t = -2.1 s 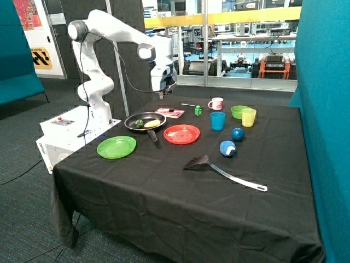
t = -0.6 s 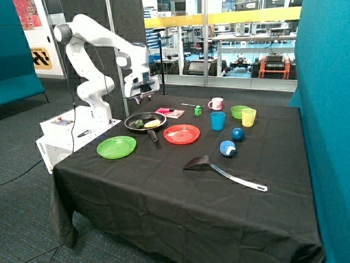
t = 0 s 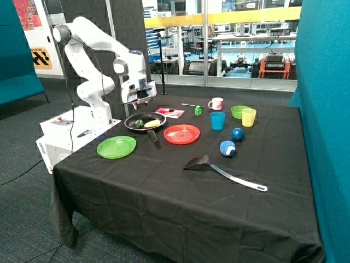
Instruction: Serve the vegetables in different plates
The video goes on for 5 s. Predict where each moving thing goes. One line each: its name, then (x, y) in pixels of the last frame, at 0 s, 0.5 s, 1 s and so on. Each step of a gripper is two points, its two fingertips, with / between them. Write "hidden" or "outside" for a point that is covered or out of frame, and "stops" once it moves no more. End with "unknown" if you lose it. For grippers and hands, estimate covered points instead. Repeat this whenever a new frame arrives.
gripper: (138, 109)/(146, 106) (133, 115)/(144, 111) (130, 120)/(141, 116) (130, 122)/(140, 119) (130, 124)/(141, 120) (132, 125)/(142, 121) (133, 125)/(143, 121) (134, 126)/(144, 122) (136, 127)/(145, 123) stops

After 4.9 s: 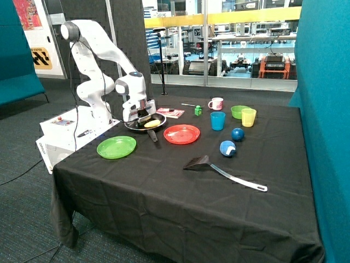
green toy pepper: (140, 124) (140, 123) (139, 120) (138, 116) (137, 117) (132, 123) (127, 130) (122, 137) (121, 139) stops
gripper: (139, 127)/(145, 124) (137, 126)/(143, 124) (136, 123)/(142, 121) (136, 120)/(142, 118) (134, 122)/(141, 120) (128, 127)/(135, 124) (122, 134)/(129, 131) (119, 140)/(126, 136) (117, 143)/(125, 139) (118, 143)/(126, 139) (115, 144)/(127, 138)

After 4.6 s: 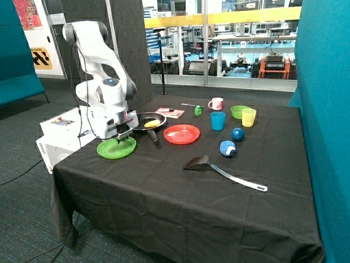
gripper: (118, 143)/(126, 139) (115, 144)/(127, 138) (116, 142)/(128, 135) (121, 132)/(132, 125) (138, 120)/(143, 114) (147, 115)/(149, 110) (149, 116)/(149, 112) (150, 120)/(151, 116) (152, 122)/(153, 118) (153, 124)/(154, 120) (155, 125)/(156, 121)

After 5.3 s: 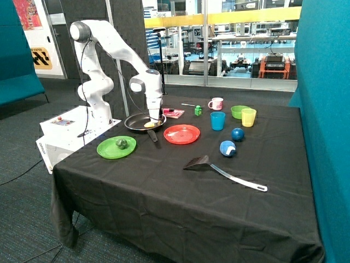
yellow toy corn cob: (152, 124) (152, 124) (152, 124) (152, 123) (151, 122) (153, 117) (160, 115) (168, 117) (174, 123) (178, 130) (179, 131)
gripper: (157, 126)/(157, 122) (156, 126)/(156, 122) (154, 126)/(154, 122) (153, 124)/(153, 122) (152, 124)/(152, 122) (153, 118)/(153, 116) (159, 115)/(160, 113) (169, 118)/(171, 116) (175, 125)/(177, 123) (177, 131)/(180, 128) (176, 133)/(182, 128)

